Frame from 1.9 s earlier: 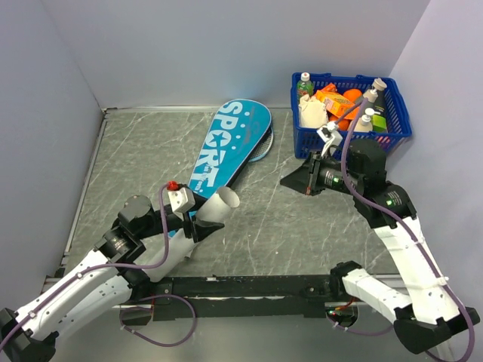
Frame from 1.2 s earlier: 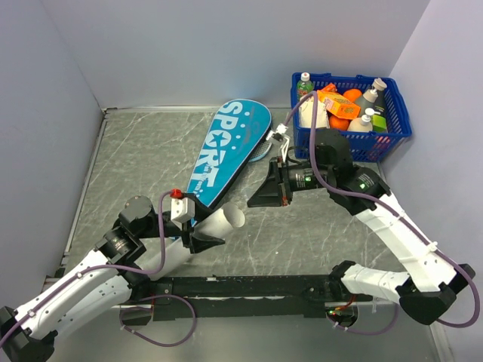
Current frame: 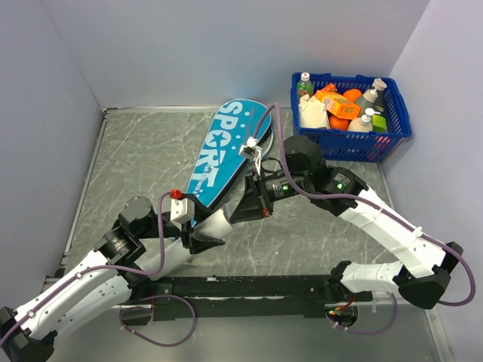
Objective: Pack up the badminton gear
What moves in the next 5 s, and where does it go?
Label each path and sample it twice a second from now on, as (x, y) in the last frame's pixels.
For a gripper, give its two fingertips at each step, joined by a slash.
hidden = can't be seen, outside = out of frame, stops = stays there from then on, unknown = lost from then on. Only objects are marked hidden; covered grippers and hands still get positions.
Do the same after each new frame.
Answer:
clear tube lid: (231, 215) (233, 214) (236, 212) (234, 214) (231, 215) (229, 215) (229, 216) (228, 216) (228, 215) (229, 214) (226, 202)
robot's left gripper: (224, 220)/(225, 242) (224, 220)/(225, 242) (224, 220)/(225, 242) (224, 220)/(225, 242) (224, 220)/(225, 242) (224, 220)/(225, 242) (223, 221)/(224, 242) (220, 219)/(223, 240) (220, 219)/(223, 240) (221, 218)/(224, 238) (217, 207)/(224, 226)
robot's right gripper: (230, 219)/(230, 219) (235, 211)/(235, 211) (238, 212)/(238, 212) (235, 218)/(235, 218) (230, 220)/(230, 220) (227, 223)/(227, 222) (221, 224)/(224, 217) (219, 211)/(223, 206) (226, 212)/(230, 208) (230, 215)/(230, 215) (240, 209)/(240, 209)

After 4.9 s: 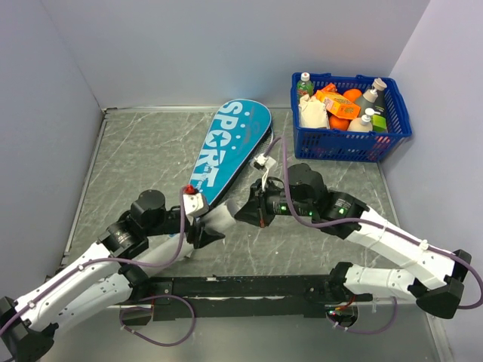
white shuttlecock tube: (186, 242) (164, 210) (125, 188) (122, 195) (120, 199) (124, 200) (125, 201) (120, 201) (122, 201) (121, 201) (116, 201)
clear tube lid: (230, 211) (206, 161) hidden hidden hidden (129, 150) (129, 150) (125, 151) (127, 151) (126, 151) (121, 151)
blue SPORT racket bag: (222, 161) (222, 161) (222, 161) (222, 161) (222, 161) (222, 161) (222, 161) (222, 161) (222, 159) (212, 151) (201, 147)
robot's left gripper: (219, 214)/(224, 234) (180, 166)/(196, 179) (121, 137)/(141, 140) (113, 160)/(131, 160) (105, 158)/(131, 158) (160, 124)/(187, 133) (213, 172)/(233, 186) (216, 187)/(236, 201) (215, 191)/(223, 196) (200, 178)/(201, 178) (175, 167)/(175, 167)
robot's right gripper: (235, 217)/(235, 217) (274, 187)/(274, 187) (264, 209)/(264, 209) (264, 217)/(264, 217) (261, 215)/(266, 214) (257, 200)/(267, 201) (278, 183)/(288, 187) (283, 194)/(293, 198) (282, 197)/(290, 200) (277, 199)/(283, 201) (238, 174)/(249, 177)

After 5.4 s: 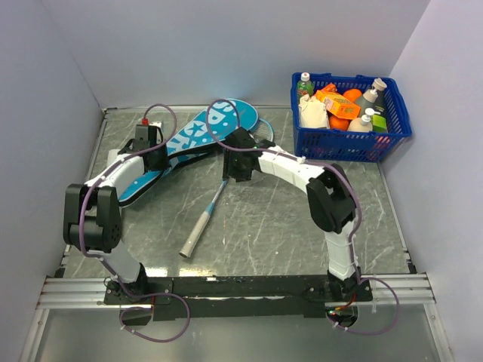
blue SPORT racket bag: (193, 145) (193, 145) (193, 145) (197, 148) (204, 153) (209, 158) stops
blue badminton racket: (224, 186) (225, 187) (227, 188) (240, 194) (261, 205) (277, 212) stops
blue badminton racket: (224, 186) (225, 186) (227, 186) (240, 194) (261, 204) (276, 211) stops
robot's left gripper: (167, 166)/(167, 166) (168, 166)/(169, 166) (170, 165)/(170, 165) (169, 162)/(170, 162) (186, 172)/(186, 172) (196, 184)/(199, 184) (193, 184)/(206, 184) (192, 194)/(204, 195) (191, 200)/(203, 202) (195, 202)/(197, 202) (197, 192)/(197, 192)
robot's right gripper: (225, 179)/(236, 180) (220, 180)/(232, 180) (224, 187)/(228, 187) (239, 197)/(239, 197) (273, 211)/(273, 211) (276, 220)/(283, 218) (278, 217)/(287, 215) (277, 219)/(286, 217) (275, 221)/(284, 219) (274, 222)/(283, 220) (273, 216)/(282, 214)

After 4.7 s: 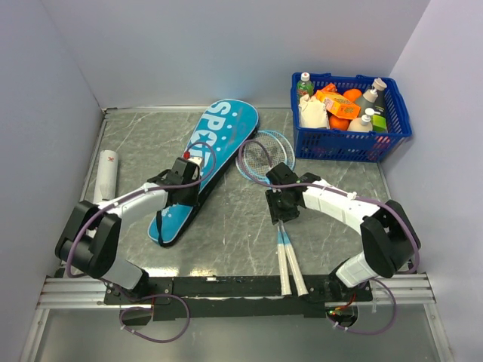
blue SPORT racket bag: (207, 163) (209, 161) (205, 158) (204, 158) (205, 158) (205, 156) (207, 153) (214, 154) (218, 160) (216, 166) (214, 171)
blue badminton racket: (278, 213) (278, 213) (278, 213) (278, 213) (278, 211) (278, 211) (279, 228) (274, 252) (272, 261) (266, 263) (248, 240)
robot's left gripper: (196, 201)/(196, 202) (198, 188)/(198, 188) (189, 180)/(189, 180) (189, 181)/(189, 181) (190, 182)/(190, 182) (189, 180)/(189, 180) (189, 167)/(190, 167) (197, 170)/(197, 170) (203, 180)/(203, 180) (208, 187)/(208, 187) (206, 196)/(206, 196)
robot's right gripper: (273, 222)/(283, 221) (274, 206)/(281, 205) (276, 208)/(280, 207) (277, 210)/(277, 210) (278, 209)/(278, 209) (277, 206)/(277, 206) (281, 224)/(281, 224) (272, 248)/(272, 248) (268, 256)/(268, 256) (262, 265)/(262, 265) (246, 235)/(246, 235)

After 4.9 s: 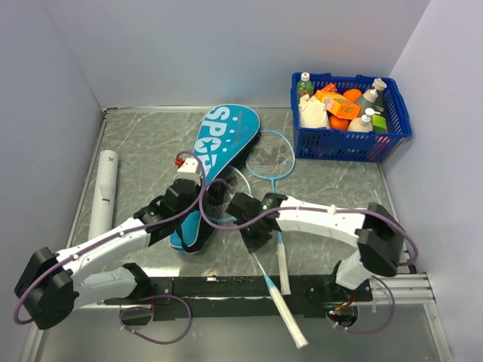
blue SPORT racket bag: (215, 169) (211, 176) (205, 179) (207, 177) (208, 177) (207, 177) (206, 179) (205, 178) (203, 178) (204, 181) (204, 182)
blue badminton racket: (256, 255) (228, 203) (224, 193) (226, 192) (226, 192) (225, 190) (221, 183) (216, 179) (212, 179) (213, 184) (214, 185)
robot's left gripper: (207, 192)/(207, 192) (211, 202)/(211, 203) (213, 208)/(213, 208) (217, 204)/(218, 204) (218, 203)/(218, 203) (218, 203)/(218, 203) (216, 206)/(216, 206) (217, 206)/(217, 206) (216, 203)/(216, 203) (215, 212)/(215, 212) (216, 212)/(216, 212)
robot's right gripper: (252, 250)/(252, 250) (227, 203)/(227, 203) (221, 193)/(231, 193) (240, 224)/(253, 223) (235, 245)/(247, 243) (237, 251)/(245, 250) (233, 246)/(238, 245) (222, 226)/(227, 226) (213, 229)/(218, 229) (216, 224)/(226, 226) (229, 232)/(239, 234)

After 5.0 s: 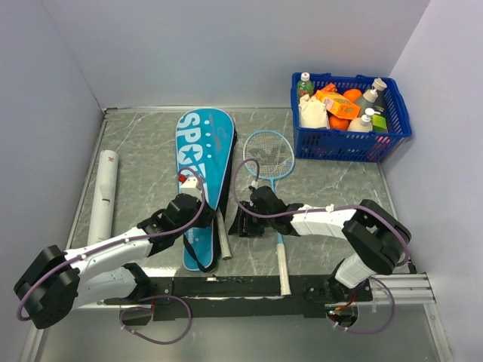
blue badminton racket: (214, 185) (214, 185) (214, 185) (211, 185) (206, 185) (203, 183) hidden hidden hidden hidden hidden
robot's left gripper: (216, 212)/(216, 212) (215, 213)/(215, 213) (215, 215)/(215, 215) (215, 215)/(215, 215) (210, 211)/(210, 211) (210, 214)/(210, 214) (211, 219)/(211, 219) (203, 210)/(204, 209) (202, 212)/(207, 212) (207, 206)/(217, 207) (207, 207)/(218, 209)
robot's right gripper: (229, 232)/(239, 234) (222, 235)/(230, 237) (219, 241)/(223, 242) (212, 238)/(216, 239) (204, 239)/(207, 240) (202, 239)/(205, 240) (205, 227)/(209, 228) (217, 231)/(222, 232) (244, 220)/(254, 220) (271, 211)/(283, 211) (273, 213)/(285, 214)

